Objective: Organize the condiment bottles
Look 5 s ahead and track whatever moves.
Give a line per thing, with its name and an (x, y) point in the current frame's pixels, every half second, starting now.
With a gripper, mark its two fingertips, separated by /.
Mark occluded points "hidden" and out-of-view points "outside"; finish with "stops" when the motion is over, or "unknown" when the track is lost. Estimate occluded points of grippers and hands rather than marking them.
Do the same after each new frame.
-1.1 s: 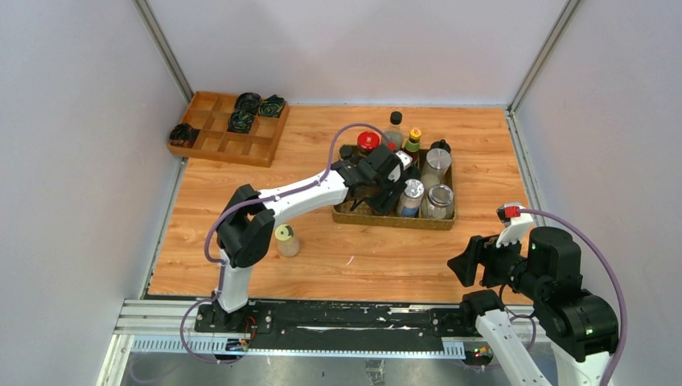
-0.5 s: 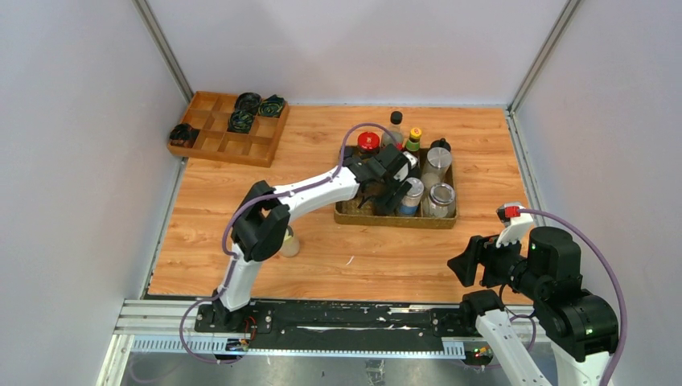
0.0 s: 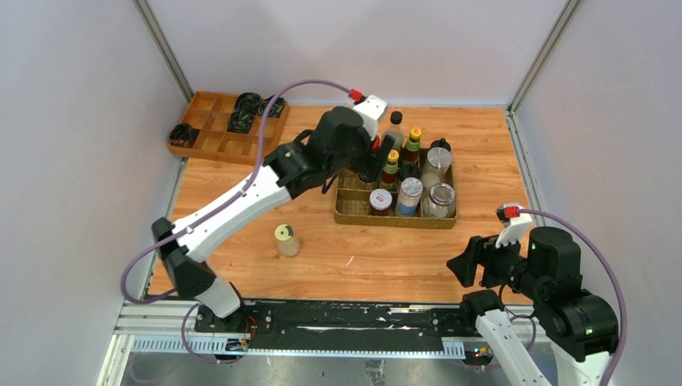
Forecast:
small shaker jar with yellow lid: (287, 240) (287, 240) hidden (313, 192) (344, 207) (357, 210) (355, 205) hidden hidden (350, 200) (350, 200)
robot's left gripper: (357, 145)/(386, 162) (283, 218)/(315, 222) (272, 242)/(299, 241) (293, 202)/(310, 203) (351, 176)/(367, 185) (342, 208)/(355, 219) (346, 197)/(359, 207) (342, 201)/(359, 213) (327, 191)/(355, 206) (279, 200)/(312, 210) (273, 202)/(307, 207)
robot's right gripper: (448, 262)/(472, 256) (446, 264)/(469, 258) (446, 267)/(469, 260) (445, 269)/(468, 262) (445, 267)/(468, 261) (442, 267)/(465, 262) (443, 268)/(465, 262) (443, 268)/(465, 262) (441, 266)/(464, 261) (438, 266)/(461, 261) (440, 214)/(469, 218)

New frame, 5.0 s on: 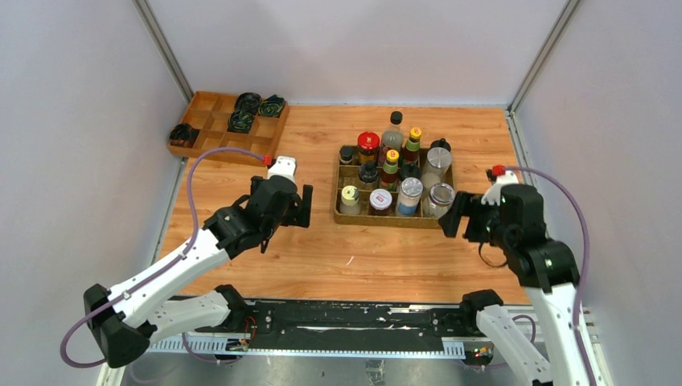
robot's left gripper: (272, 202)/(306, 207) (252, 198)/(286, 200) (233, 197)/(266, 195) (243, 189)/(274, 192) (247, 180)/(278, 185) (248, 185)/(278, 190) (242, 188)/(273, 190) (242, 189)/(273, 191) (247, 183)/(278, 188) (237, 184)/(269, 186) (232, 191)/(263, 192)
robot's right gripper: (440, 220)/(469, 222) (470, 198)/(503, 207) (462, 212)/(493, 219) (462, 207)/(493, 213) (453, 198)/(484, 199) stops

